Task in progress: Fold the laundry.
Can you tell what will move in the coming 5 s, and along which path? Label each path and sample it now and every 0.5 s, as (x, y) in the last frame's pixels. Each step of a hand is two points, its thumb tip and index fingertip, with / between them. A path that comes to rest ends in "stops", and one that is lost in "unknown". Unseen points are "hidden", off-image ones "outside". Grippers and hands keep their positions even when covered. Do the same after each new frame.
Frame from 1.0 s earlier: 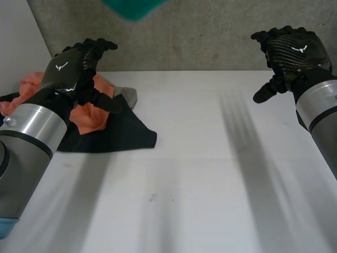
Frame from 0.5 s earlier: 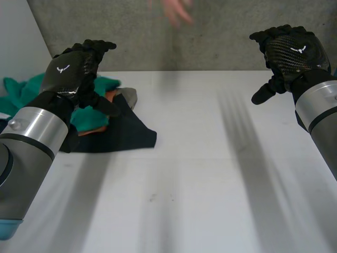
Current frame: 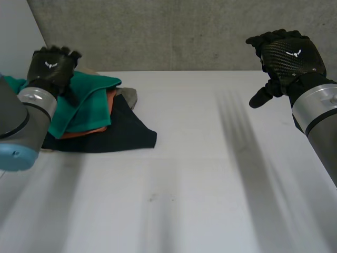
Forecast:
green towel: (67, 103) (71, 98) (141, 132) (146, 150) (144, 158) (152, 150) (171, 137) (185, 123) (206, 85) (212, 93) (213, 114)
left robot hand: (77, 103)/(81, 55) (69, 95)/(71, 62) (196, 122)/(207, 84) (125, 139)/(136, 98) (70, 161)/(77, 122) (64, 157)/(70, 124) (84, 134)/(92, 105) (118, 86)/(129, 57) (130, 95)/(143, 68) (134, 115)/(147, 86) (138, 133)/(151, 102)
right robot hand: (251, 105)/(246, 42) (252, 114)/(244, 55) (270, 102)/(266, 40) (218, 156)/(202, 103) (167, 174)/(152, 126) (183, 151)/(171, 110) (243, 116)/(229, 87) (271, 81)/(258, 55) (282, 89)/(269, 68) (276, 118)/(267, 93) (265, 150)/(262, 119)

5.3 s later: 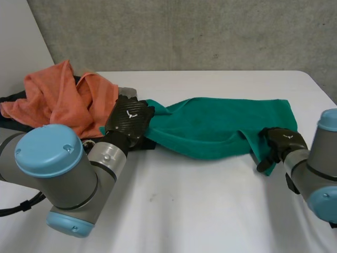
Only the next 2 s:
green towel: (213, 127) (229, 134) (227, 155) (220, 161) (220, 162)
left robot hand: (140, 144)/(153, 112) (149, 154)/(165, 118) (187, 169)/(209, 116) (120, 138)/(138, 99) (121, 133)/(132, 112)
right robot hand: (259, 169)/(259, 134) (306, 141)/(299, 110) (298, 137)/(285, 107) (302, 149)/(290, 120) (300, 153)/(287, 126)

